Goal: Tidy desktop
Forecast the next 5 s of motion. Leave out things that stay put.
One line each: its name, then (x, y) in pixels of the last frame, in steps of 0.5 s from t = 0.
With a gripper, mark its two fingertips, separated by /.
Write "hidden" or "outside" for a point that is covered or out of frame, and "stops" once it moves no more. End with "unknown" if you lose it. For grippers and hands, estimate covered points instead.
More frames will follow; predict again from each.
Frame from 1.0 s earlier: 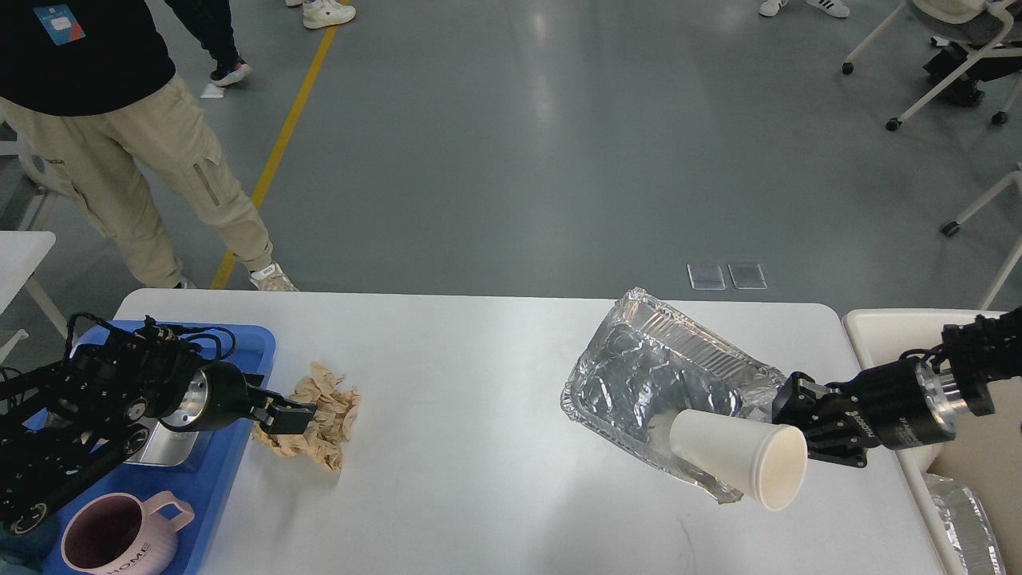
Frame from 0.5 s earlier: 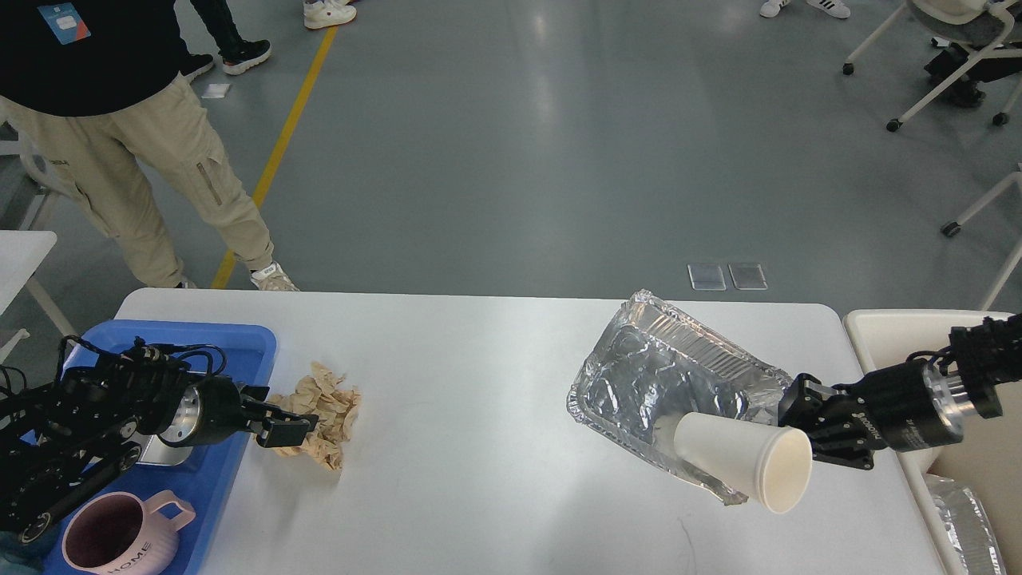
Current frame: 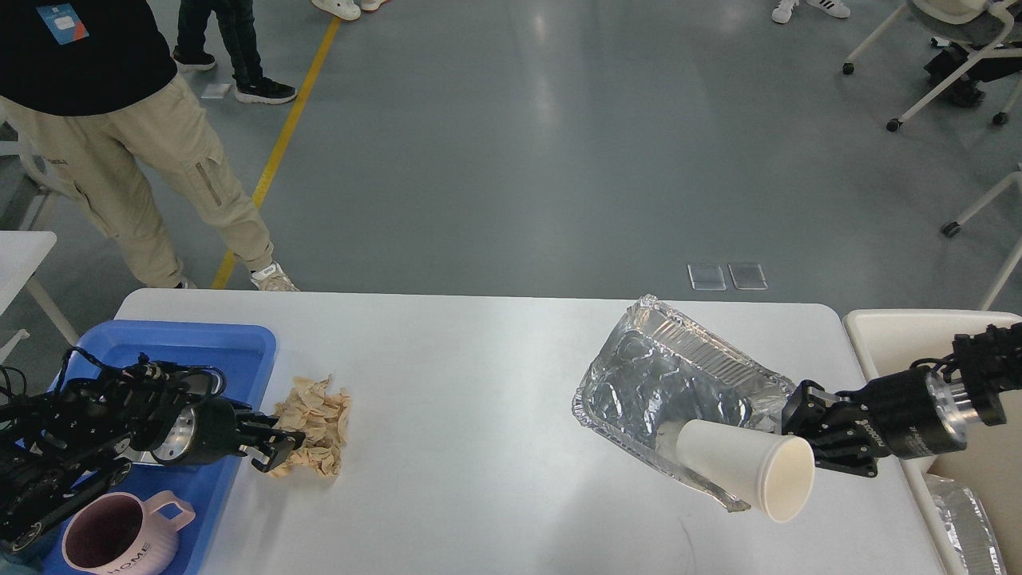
crumpled brown paper: (310, 426) (289, 411) (196, 302) (136, 265) (136, 260) (288, 242) (465, 248) (584, 263) (650, 292) (674, 339) (662, 390)
robot's left gripper: (295, 428)/(295, 428) (277, 416)/(277, 416) (180, 310)/(179, 310) (122, 279)/(121, 279) (108, 270)/(106, 270) (248, 234)/(246, 232) (489, 259)/(488, 255) (587, 254)/(585, 249) (657, 287)/(656, 282) (682, 339)/(676, 315) (681, 392)/(657, 317)

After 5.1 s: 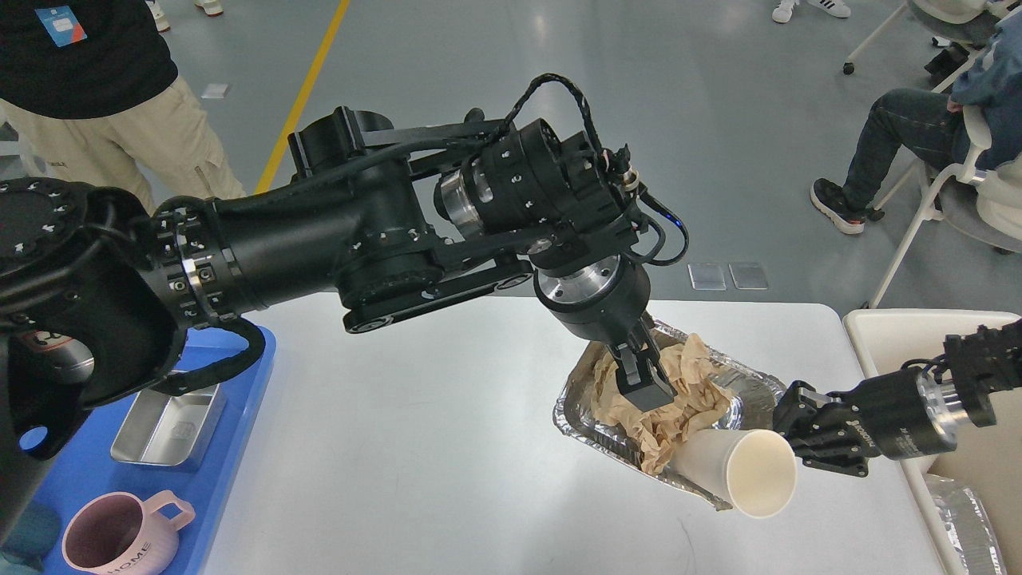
crumpled brown paper: (658, 399) (658, 406) (658, 407) (675, 391) (732, 332) (806, 285) (962, 340) (1005, 384) (950, 508) (950, 519) hidden
aluminium foil tray: (669, 407) (671, 406) (673, 406) (690, 391) (741, 336) (809, 295) (956, 351) (1008, 399) (958, 525) (960, 529) hidden
white paper cup: (736, 466) (738, 489) (739, 490) (748, 473) (779, 410) (825, 357) (946, 393) (993, 439) (963, 559) hidden hidden
robot's left gripper: (678, 393)/(653, 318) (644, 285)/(603, 230) (354, 75)/(318, 89) (103, 110)/(156, 167) (82, 216)/(146, 264) (110, 256)/(174, 298) (127, 283)/(191, 323) (137, 292)/(201, 330) (139, 293)/(203, 331) (128, 288)/(196, 326) (123, 296)/(191, 333)
robot's right gripper: (739, 445)/(739, 445) (742, 450)/(742, 450) (743, 452)/(743, 452) (743, 450)/(743, 450) (761, 412)/(761, 412) (845, 377)/(845, 377) (986, 443)/(986, 443) outside outside (964, 376)/(947, 440) (754, 200)/(716, 261)

